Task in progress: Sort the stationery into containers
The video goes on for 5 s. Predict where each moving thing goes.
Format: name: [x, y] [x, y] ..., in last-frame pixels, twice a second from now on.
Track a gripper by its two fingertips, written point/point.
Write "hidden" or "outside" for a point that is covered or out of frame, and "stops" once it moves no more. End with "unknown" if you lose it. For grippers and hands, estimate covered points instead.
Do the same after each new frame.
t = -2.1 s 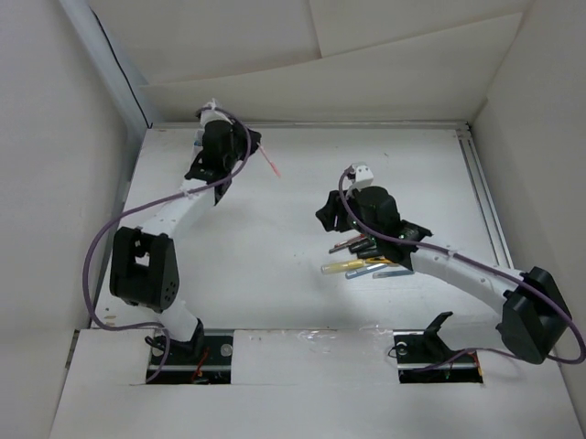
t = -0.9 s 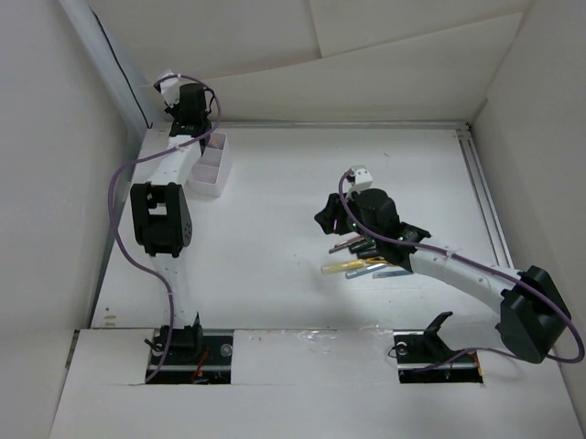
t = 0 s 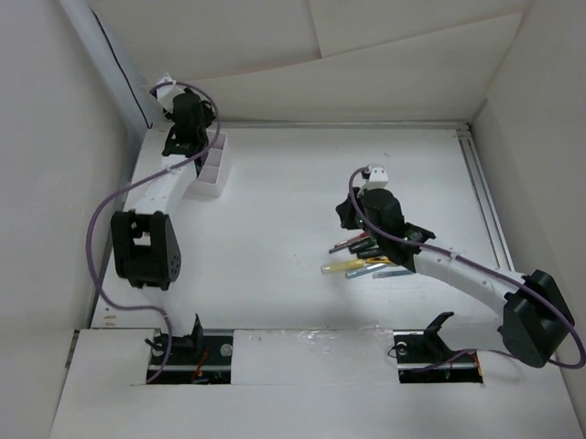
left gripper: [215, 112]/[209, 123] [298, 193]/[289, 206] [313, 212]/[301, 223] [320, 219]/[306, 229] [319, 218]/[304, 228] [317, 217]/[302, 228] stops
right gripper: [336, 209]/[343, 228] [360, 218]/[373, 229] [357, 224]/[370, 235] [353, 230]/[367, 239] [351, 233]/[366, 242] [350, 237]/[365, 244] [352, 241]/[366, 246] [352, 241]/[365, 245] [352, 242]/[365, 246] [353, 243]/[365, 247] [347, 236]/[357, 242]

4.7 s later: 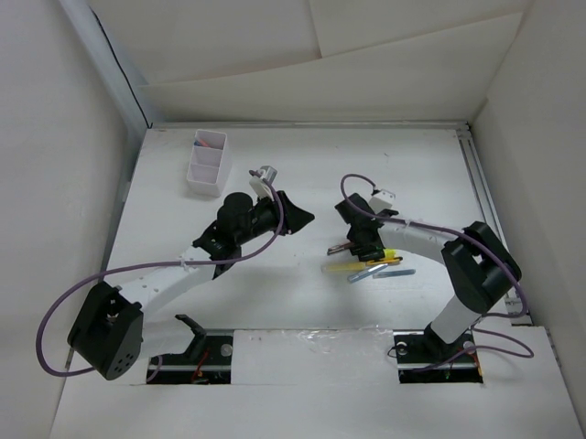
red pen: [351, 244] [346, 239] [335, 220] [325, 222] [321, 226] [302, 211] [242, 145] [205, 130] [202, 136] stops
left gripper: [315, 216]/[300, 228] [312, 215]/[298, 227] [300, 207]/[288, 223] [313, 200]/[303, 211] [318, 204]/[311, 212] [300, 189]/[294, 196] [233, 128]/[228, 136] [199, 118]/[194, 125] [200, 127]/[192, 134] [208, 131]/[197, 138] [250, 137]/[243, 152]
right gripper: [353, 243]/[364, 247] [342, 231]/[351, 238] [333, 215]/[339, 222] [321, 212]/[328, 223] [314, 215]/[324, 226] [315, 216]/[327, 230] [320, 213]/[332, 230] [321, 214]/[333, 231] [320, 215]/[332, 232] [323, 215]/[334, 232] [344, 218]/[354, 231]

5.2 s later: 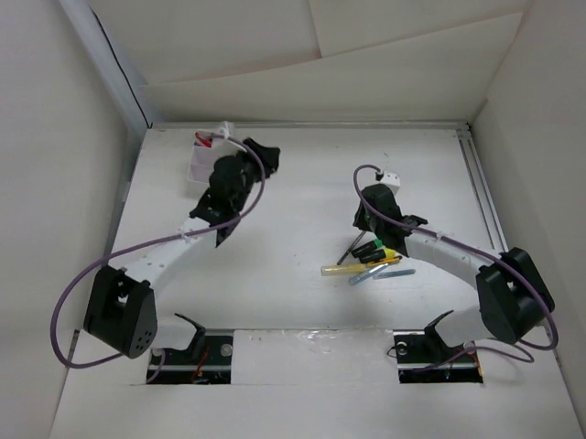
dark grey pen: [350, 249] [350, 249] [347, 247] [339, 238] [324, 218] [315, 226] [313, 232] [310, 237] [299, 226] [260, 146] [214, 125]
left gripper: [280, 150]/[276, 168] [298, 207]/[287, 221] [303, 214]/[289, 227] [303, 216]/[290, 228] [310, 219]/[295, 230] [310, 217]/[298, 227] [305, 211]/[296, 221] [303, 213]/[295, 221] [294, 201]/[287, 208] [246, 126]/[242, 136] [203, 110]/[199, 118]
right gripper: [353, 223]/[364, 231] [351, 237]/[365, 244] [348, 238]/[359, 246] [336, 225]/[343, 233] [317, 204]/[325, 215] [307, 211]/[316, 222] [303, 216]/[312, 227] [298, 222]/[309, 232] [296, 224]/[312, 237] [310, 213]/[323, 231] [312, 214]/[324, 232]

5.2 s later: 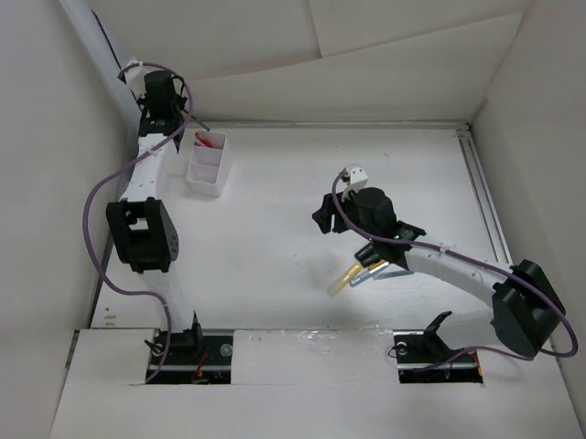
dark grey pen: [193, 118] [196, 123] [199, 128] [202, 133] [205, 138] stops
pale yellow highlighter with clear cap: [345, 279] [345, 279] [345, 279] [345, 279] [345, 279] [343, 276] [339, 273] [336, 270] [332, 266] [328, 263] [325, 259]
blue-silver craft knife: [371, 273] [371, 273] [371, 273] [371, 273] [371, 273] [370, 274] [370, 277] [370, 279] [369, 281] [369, 284] [368, 286]
light blue pen: [394, 273] [394, 273] [394, 273] [394, 273] [394, 273] [396, 280] [399, 289] [403, 299] [406, 308] [409, 317] [412, 326]
left gripper: [185, 105]/[180, 112] [213, 126]/[207, 136] [241, 147]/[233, 159] [269, 169]/[260, 182] [297, 190]/[287, 205] [305, 201]/[294, 216] [306, 208]/[295, 222] [307, 216]/[295, 228] [308, 223]/[296, 234] [308, 230]/[296, 241] [309, 237]/[296, 247]
right gripper: [312, 215]/[324, 233] [326, 220]/[338, 236] [339, 224]/[352, 238] [353, 229]/[365, 241] [366, 234]/[379, 243] [364, 238]/[377, 246] [356, 242]/[369, 249] [347, 246]/[361, 252] [339, 251]/[353, 255] [331, 255]/[345, 258] [322, 259]/[337, 260]

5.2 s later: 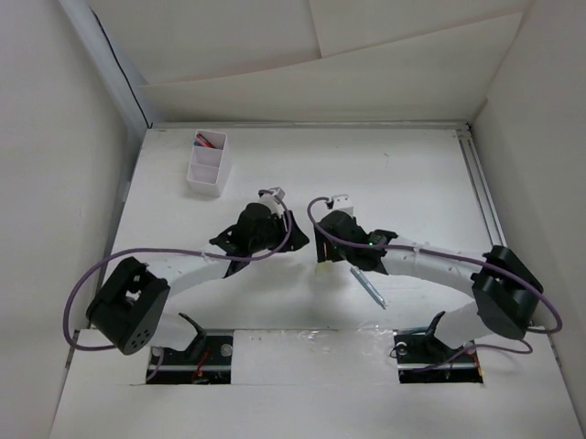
pale yellow highlighter with clear cap: [323, 258] [322, 259] [323, 258] [325, 258] [323, 254] [310, 222] [238, 170] hidden hidden hidden hidden
left gripper: [309, 241]/[297, 250] [331, 239]/[319, 245] [336, 248]/[320, 245] [336, 251]/[323, 247] [330, 243]/[320, 241] [316, 208]/[304, 208] [237, 160]/[229, 166] [219, 155]/[211, 161] [221, 157]/[211, 162] [225, 161]/[211, 164] [227, 169]/[209, 167]
right gripper: [319, 261]/[333, 262] [359, 245]/[372, 255] [359, 252]/[374, 259] [363, 245]/[375, 257] [368, 237]/[376, 255] [366, 237]/[374, 255] [356, 238]/[366, 257] [346, 241]/[357, 259] [341, 241]/[354, 260] stops

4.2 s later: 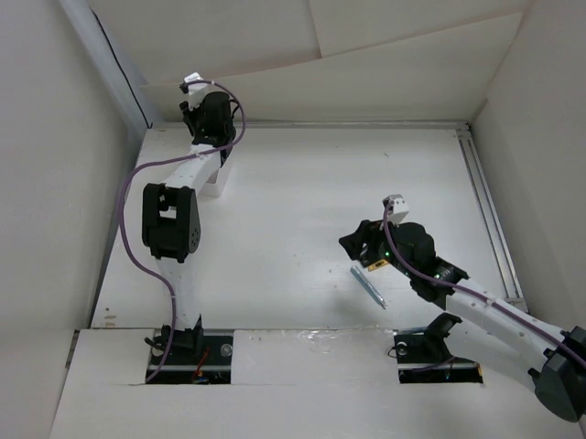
light blue pen: [414, 330] [414, 330] [414, 330] [414, 330] [414, 330] [414, 330] [414, 330] [414, 330] [414, 330] [403, 312] [380, 270]
left gripper: [223, 157]/[212, 163] [226, 165]/[210, 166] [229, 159]/[213, 161] [263, 166]/[252, 176] [343, 240]/[333, 254] [397, 305]/[379, 318] [413, 325]/[393, 337] [417, 332]/[399, 343] [419, 334]/[403, 341] [397, 312]/[387, 322] [368, 278]/[358, 294]
right gripper: [339, 241]/[353, 260] [339, 241]/[353, 260] [346, 238]/[359, 258] [370, 232]/[377, 252] [399, 216]/[401, 237] [415, 178]/[420, 208] [415, 177]/[420, 207] [411, 185]/[416, 213] [415, 188]/[421, 217] [412, 191]/[415, 219] [398, 197]/[397, 219]

